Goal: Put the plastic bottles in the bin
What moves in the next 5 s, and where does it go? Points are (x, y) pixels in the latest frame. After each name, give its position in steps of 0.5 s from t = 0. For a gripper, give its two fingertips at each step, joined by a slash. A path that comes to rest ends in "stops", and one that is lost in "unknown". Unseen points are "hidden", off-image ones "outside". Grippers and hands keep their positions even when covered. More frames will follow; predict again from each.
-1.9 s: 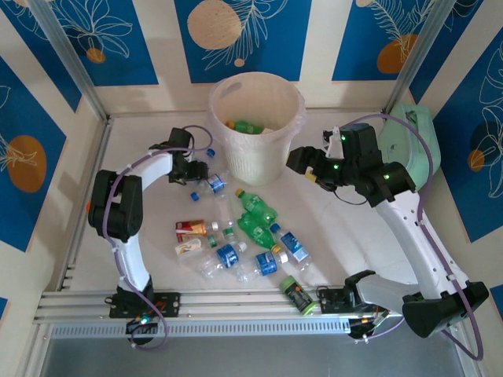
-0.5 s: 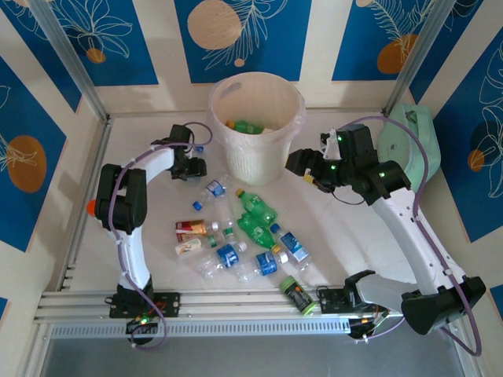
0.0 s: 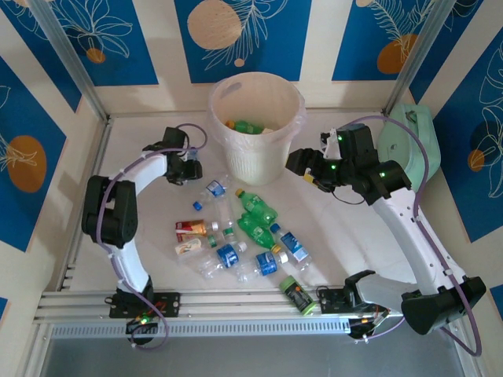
clear bottle with blue cap: (189, 167) (177, 147) (201, 129) (226, 111) (250, 93) (248, 118) (251, 129) stops
tall blue-label bottle with blue cap: (293, 247) (293, 247) (293, 247) (293, 247) (293, 247) (293, 247) (293, 247) (293, 247) (293, 247) (296, 247) (307, 244)
robot's left gripper: (182, 177)/(197, 175) (172, 165)/(187, 161) (168, 123)/(184, 120) (229, 95)/(244, 94) (241, 108)/(257, 107) (238, 110)/(261, 109) (199, 107)/(227, 105) (176, 163)/(202, 154) (179, 174)/(202, 164) stops
robot's right gripper: (288, 165)/(305, 175) (294, 163)/(311, 174) (299, 159)/(315, 172) (302, 158)/(317, 171) (307, 163)/(322, 176) (308, 164)/(323, 177) (294, 184)/(314, 192) (290, 227)/(314, 228) (282, 240)/(306, 238) (283, 242)/(307, 239) (298, 238)/(317, 240)

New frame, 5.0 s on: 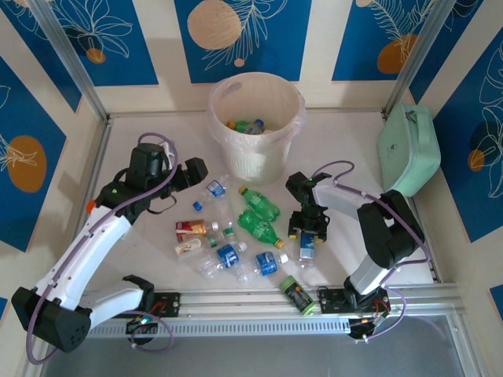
tall blue-label bottle with blue cap: (307, 244) (305, 226) (301, 205) (294, 179) (287, 154) (282, 139) (281, 142) (276, 125) (264, 100) (257, 102) (259, 121)
robot's left gripper: (180, 177)/(203, 168) (180, 178)/(202, 168) (191, 169)/(209, 159) (241, 156)/(251, 150) (273, 156)/(276, 153) (277, 153)/(277, 150) (277, 154)/(277, 151) (273, 151)/(276, 149) (257, 88)/(266, 87) (249, 107)/(263, 103) (243, 104)/(265, 98)
robot's right gripper: (298, 238)/(317, 240) (300, 232)/(316, 234) (296, 177)/(310, 183) (288, 134)/(296, 142) (283, 120)/(288, 130) (277, 124)/(281, 134) (276, 123)/(281, 135) (297, 121)/(305, 138) (312, 149)/(322, 166) (308, 170)/(321, 185) (290, 188)/(309, 198)

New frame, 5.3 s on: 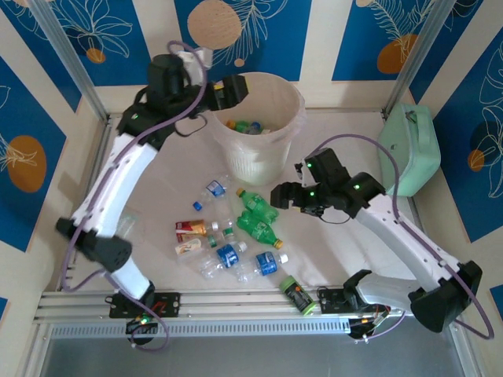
blue-label bottle with white cap: (260, 266) (260, 266) (260, 266) (260, 266) (260, 266) (260, 266) (259, 267) (259, 267) (258, 267) (253, 263) (250, 254)
robot's left gripper: (223, 90)/(247, 85) (190, 151)/(212, 143) (188, 164)/(209, 154) (189, 169)/(209, 159) (189, 170)/(208, 160) (188, 171)/(207, 160) (187, 170)/(207, 160) (188, 173)/(208, 164) (195, 186)/(214, 178) (195, 198)/(213, 190) (196, 198)/(213, 190)
robot's right gripper: (275, 201)/(297, 206) (263, 226)/(283, 223) (264, 239)/(284, 232) (267, 250)/(288, 242) (279, 246)/(299, 252) (275, 251)/(293, 259) (268, 240)/(290, 248) (265, 252)/(289, 261) (257, 260)/(279, 272) (250, 251)/(267, 261) (249, 246)/(264, 253)

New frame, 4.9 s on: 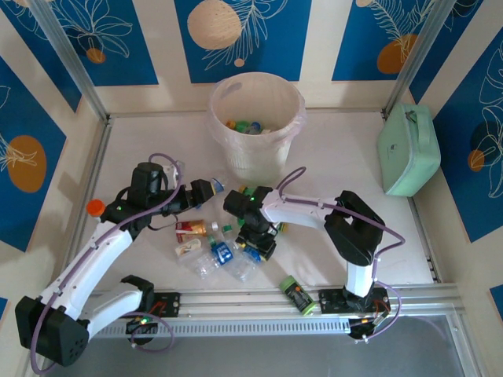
blue-label bottle with white cap: (251, 258) (248, 238) (257, 192) (266, 145) (268, 136) (266, 137) (261, 126) (237, 76) (257, 122) (265, 129) (265, 129)
robot's left gripper: (196, 198)/(213, 190) (195, 188)/(211, 178) (234, 160)/(238, 153) (264, 161)/(265, 157) (265, 163)/(265, 162) (262, 160)/(262, 159) (253, 150)/(257, 149) (232, 100)/(243, 95) (235, 108)/(251, 101) (220, 103)/(239, 95) (173, 159)/(196, 151)
robot's right gripper: (249, 247)/(264, 256) (245, 227)/(261, 233) (269, 149)/(281, 159) (271, 126)/(279, 136) (270, 125)/(278, 135) (269, 126)/(276, 136) (281, 124)/(295, 141) (296, 147)/(312, 164) (297, 166)/(315, 181) (289, 171)/(308, 183) (246, 199)/(272, 198)

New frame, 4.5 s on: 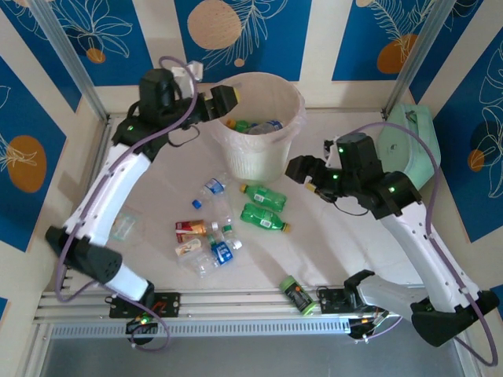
clear bottle with green label: (224, 216) (224, 216) (224, 216) (224, 216) (224, 216) (225, 215) (238, 188) (255, 154) (272, 121) (258, 121) (240, 127)
robot's left gripper: (219, 103)/(238, 96) (173, 161)/(195, 152) (158, 183)/(180, 171) (158, 194)/(179, 181) (160, 195)/(181, 182) (161, 196)/(180, 182) (161, 196)/(180, 182) (159, 185)/(180, 171) (165, 182)/(188, 171) (174, 182)/(196, 174) (181, 181)/(203, 174)
robot's right gripper: (288, 172)/(308, 184) (245, 199)/(271, 198) (218, 208)/(243, 202) (210, 206)/(233, 200) (216, 208)/(235, 202) (218, 211)/(234, 205) (223, 207)/(238, 202) (229, 196)/(245, 191) (273, 116)/(288, 120) (259, 87)/(272, 96) (256, 90)/(274, 103)

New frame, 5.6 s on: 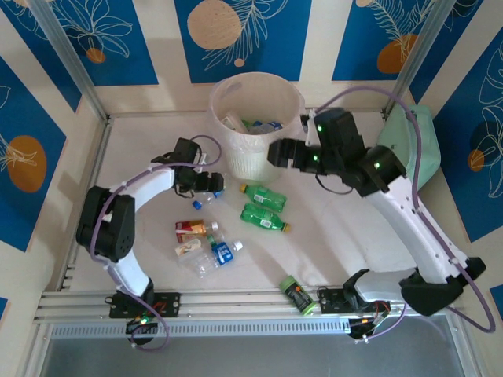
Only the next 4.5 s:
small blue-label bottle with blue cap: (212, 190) (210, 188) (207, 188) (207, 187) (206, 187) (204, 186) (196, 162) (178, 102) (242, 76) (260, 123)
robot's left gripper: (197, 188)/(219, 187) (200, 189)/(221, 191) (201, 189)/(217, 190) (197, 182)/(213, 181) (195, 185)/(215, 182) (198, 190)/(212, 188) (193, 178)/(206, 174) (177, 106)/(189, 98) (239, 79)/(250, 72) (239, 96)/(258, 86)
robot's right gripper: (273, 152)/(297, 155) (303, 164)/(327, 174) (300, 172)/(321, 183) (282, 176)/(303, 184) (273, 180)/(295, 186) (260, 191)/(283, 190) (252, 191)/(275, 191) (253, 184)/(275, 184) (281, 193)/(303, 197) (290, 197)/(310, 204)

